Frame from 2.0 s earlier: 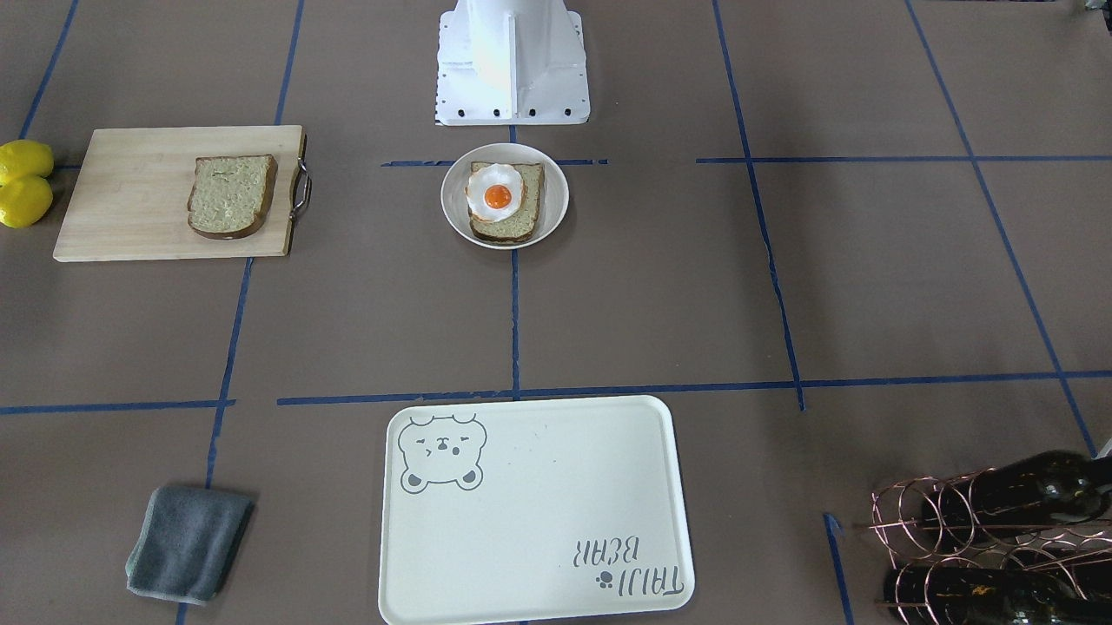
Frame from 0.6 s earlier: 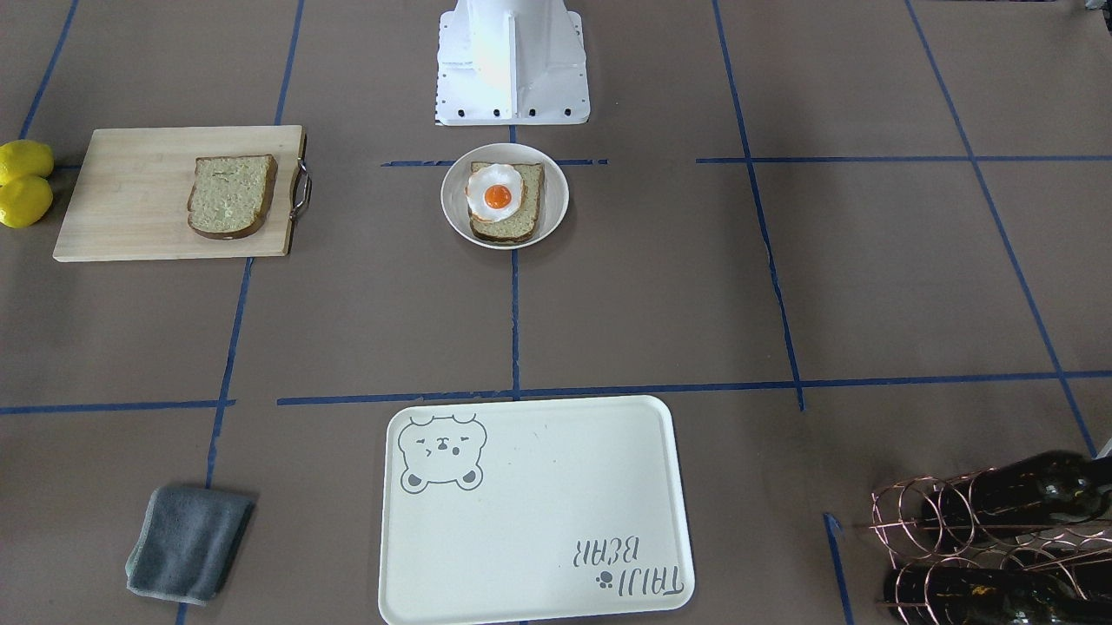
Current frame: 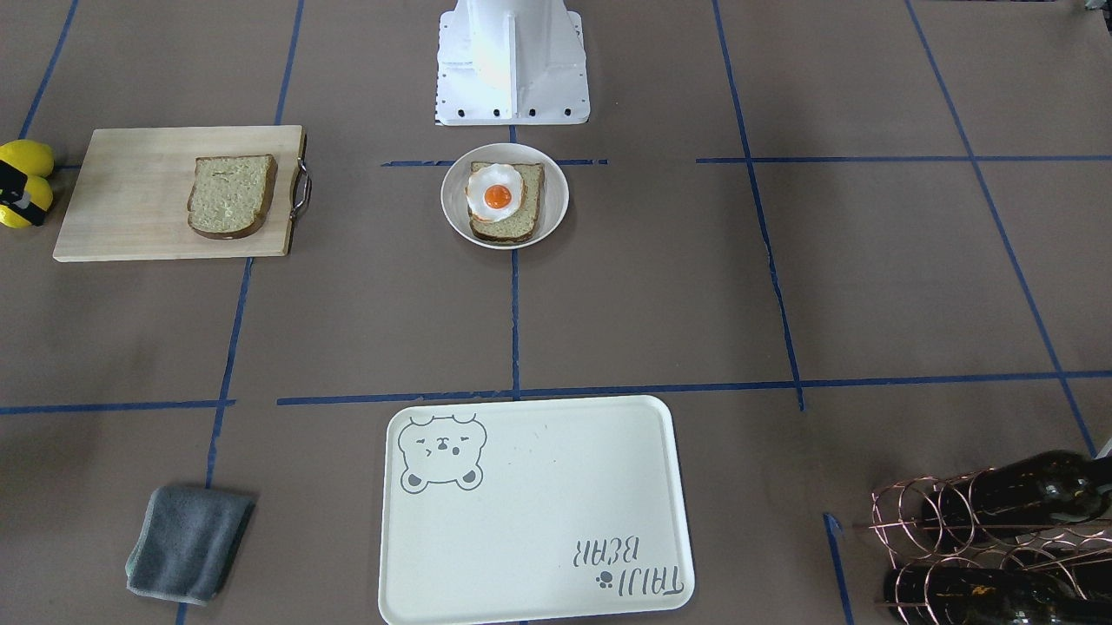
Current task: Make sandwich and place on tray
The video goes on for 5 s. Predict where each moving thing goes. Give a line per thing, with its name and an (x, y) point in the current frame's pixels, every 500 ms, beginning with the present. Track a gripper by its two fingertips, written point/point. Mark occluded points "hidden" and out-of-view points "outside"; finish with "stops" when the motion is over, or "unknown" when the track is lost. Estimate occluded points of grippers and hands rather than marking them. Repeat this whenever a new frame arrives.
plain bread slice: (231, 194) (231, 194) (231, 194) (231, 194) (231, 194) (230, 194) (236, 193) (276, 184) (322, 177) (407, 172) (490, 165)
robot's right gripper: (45, 219)/outside (168, 218)/(115, 233) (203, 201)/(159, 213) (210, 194)/(180, 203) (209, 196)/(183, 204) (206, 199)/(187, 204) (200, 200)/(197, 201) (223, 182)/(219, 183) (289, 176)/(287, 177) (398, 179)/(395, 180) (472, 162)/(469, 163)

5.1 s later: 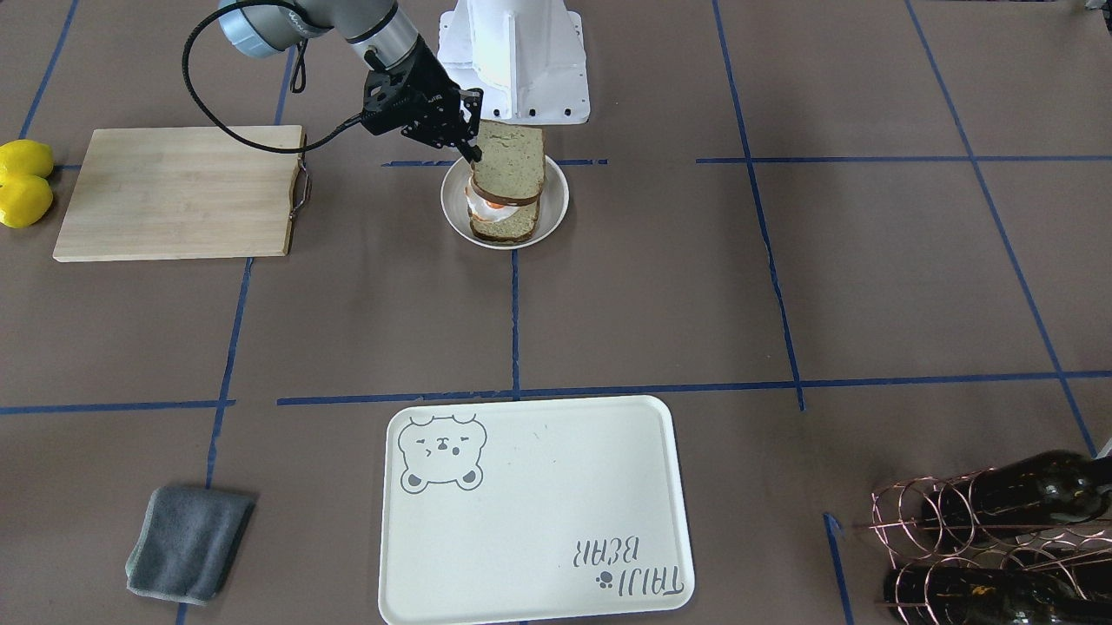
plain bread slice: (507, 163) (506, 174) (504, 185) stops
robot's left gripper: outside outside outside outside outside outside outside/(1109, 200) (1003, 229)/(940, 200) (817, 201)/(760, 182) (668, 172)/(615, 160) (605, 178)/(565, 174)
robot's right gripper: (477, 162)/(475, 163) (477, 175)/(475, 176) (474, 184)/(469, 185) (480, 179)/(432, 189) (419, 195)/(357, 203) (255, 227)/(180, 244) outside outside outside outside outside

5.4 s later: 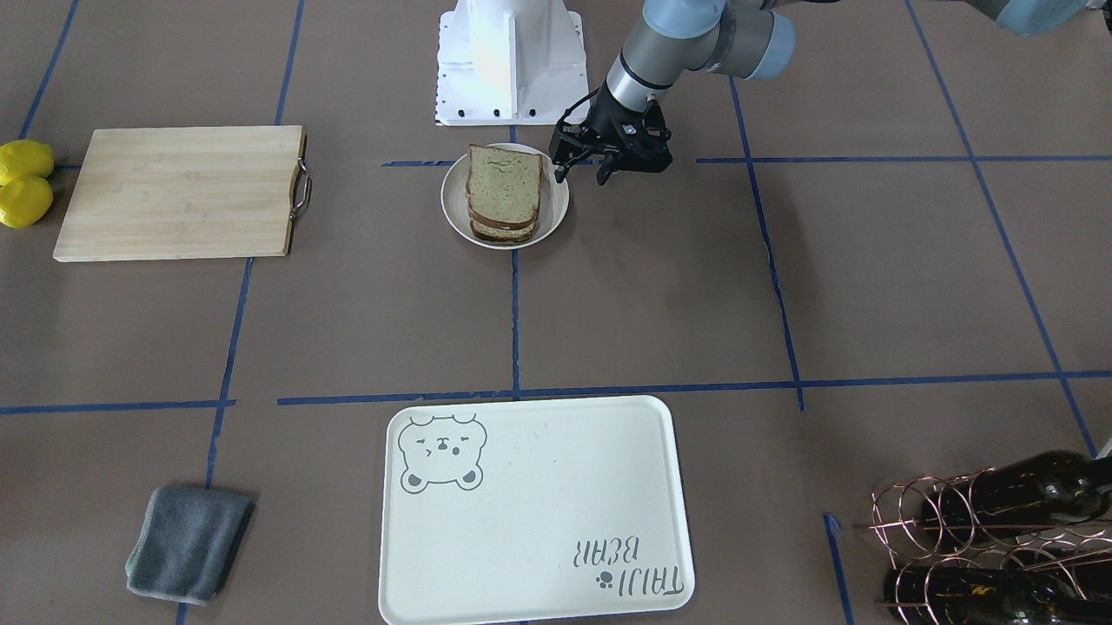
plain bread slice: (504, 186) (504, 186) (504, 186) (503, 186) (499, 191) (501, 213) (508, 263) (520, 344) (515, 438) (523, 470) (532, 491)
bread slice with egg topping: (506, 201) (506, 201) (506, 201) (505, 202) (502, 205) (505, 229) (513, 279) (525, 358) (522, 448) (527, 478) (535, 495)
round white plate: (504, 196) (504, 196) (504, 196) (504, 196) (501, 199) (504, 223) (512, 273) (525, 352) (520, 443) (526, 474) (534, 492)
robot's left gripper: (596, 184)/(558, 181) (585, 189)/(552, 187) (577, 194)/(550, 193) (564, 198)/(552, 197) (559, 198)/(557, 198) (559, 208)/(557, 207) (577, 247)/(574, 247) (597, 335)/(594, 335) (596, 423)/(593, 424) (611, 470)/(609, 471) (617, 481)/(607, 483)

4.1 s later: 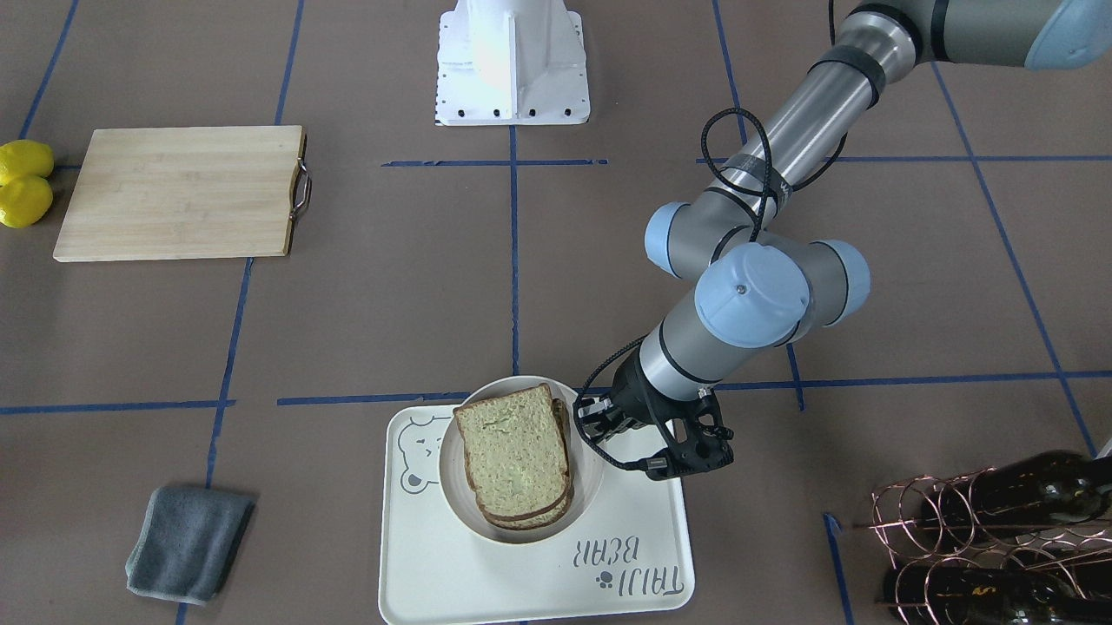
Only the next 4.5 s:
plain bread slice: (514, 453) (524, 474) (534, 494) (540, 507) stops
bread slice with egg topping: (521, 464) (529, 481) (536, 498) (540, 509) stops
round white plate: (520, 458) (527, 477) (535, 495) (540, 507) stops
robot's left gripper: (597, 435)/(594, 435) (613, 473)/(610, 474) (621, 481)/(602, 485) (632, 473)/(570, 478) (664, 425)/(598, 421) (763, 345)/(694, 333) (952, 298)/(876, 282) outside/(1084, 244) outside outside

